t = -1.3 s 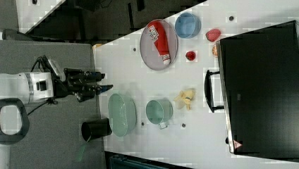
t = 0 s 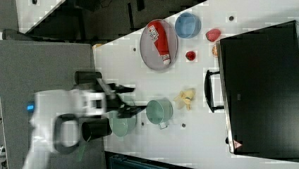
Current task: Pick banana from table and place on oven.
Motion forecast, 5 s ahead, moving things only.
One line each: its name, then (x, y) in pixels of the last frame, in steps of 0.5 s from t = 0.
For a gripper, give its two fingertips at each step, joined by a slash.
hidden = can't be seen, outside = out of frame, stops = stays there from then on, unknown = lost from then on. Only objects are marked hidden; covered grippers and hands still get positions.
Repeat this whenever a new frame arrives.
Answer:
yellow peeled toy banana: (186, 98) (187, 98) (187, 98) (184, 97) (177, 96) (148, 96) (109, 98) (178, 98) (228, 98) (235, 97) (243, 96)
black robot gripper: (135, 89)/(146, 107) (154, 90)/(165, 106) (173, 91)/(184, 105) (180, 91)/(191, 103) (173, 92)/(182, 100) (143, 95)/(153, 101) (103, 99)/(115, 106) (173, 99)/(183, 106) (213, 99)/(224, 106) (191, 96)/(205, 108) (169, 93)/(186, 110)

